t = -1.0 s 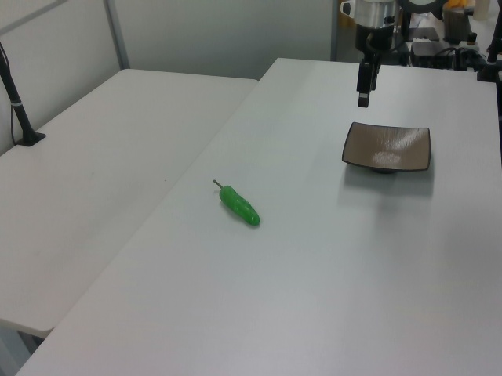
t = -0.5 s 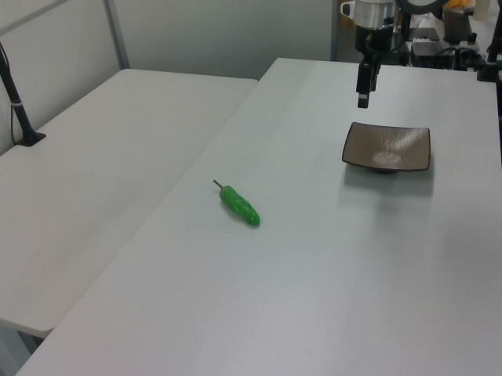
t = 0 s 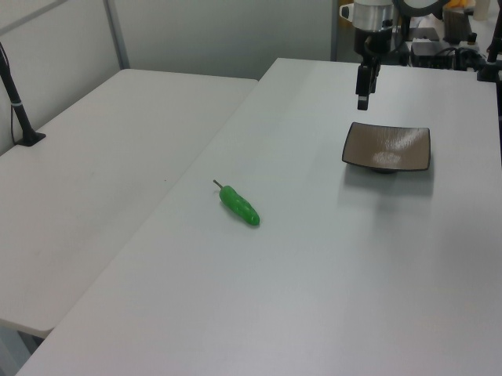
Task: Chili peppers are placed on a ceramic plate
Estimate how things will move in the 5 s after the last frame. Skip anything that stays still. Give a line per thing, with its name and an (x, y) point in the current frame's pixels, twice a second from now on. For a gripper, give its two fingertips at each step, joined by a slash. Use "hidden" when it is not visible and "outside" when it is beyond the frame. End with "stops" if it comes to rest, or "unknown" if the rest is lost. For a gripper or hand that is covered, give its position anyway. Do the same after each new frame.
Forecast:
green chili pepper: (238, 205) (238, 205) (238, 205) (238, 205) (239, 205) (238, 205) (240, 198) (247, 182) (267, 160) (306, 130) (351, 114)
gripper: (371, 94)/(363, 110) (349, 100)/(336, 115) (304, 118)/(282, 126) (268, 149)/(242, 155) (257, 183)/(230, 190) (247, 201)/(223, 207) (236, 198)/(225, 200) (236, 177)/(226, 179) (264, 158)/(255, 163) (301, 126)/(295, 132) (346, 109)/(343, 116)

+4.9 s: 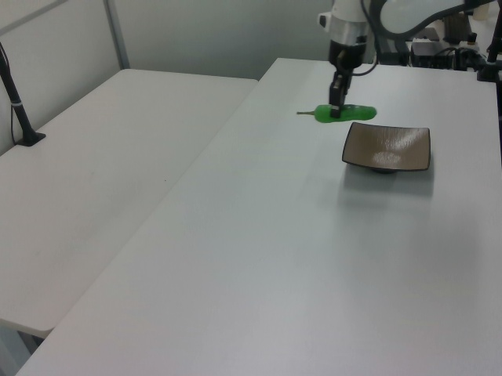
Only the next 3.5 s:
green chili pepper: (344, 114) (376, 118) (386, 156) stops
gripper: (338, 111)/(334, 118) (372, 113)/(369, 120) (381, 116)/(376, 131) (376, 102)/(368, 120) (368, 84)/(359, 100) (357, 88)/(344, 103) stops

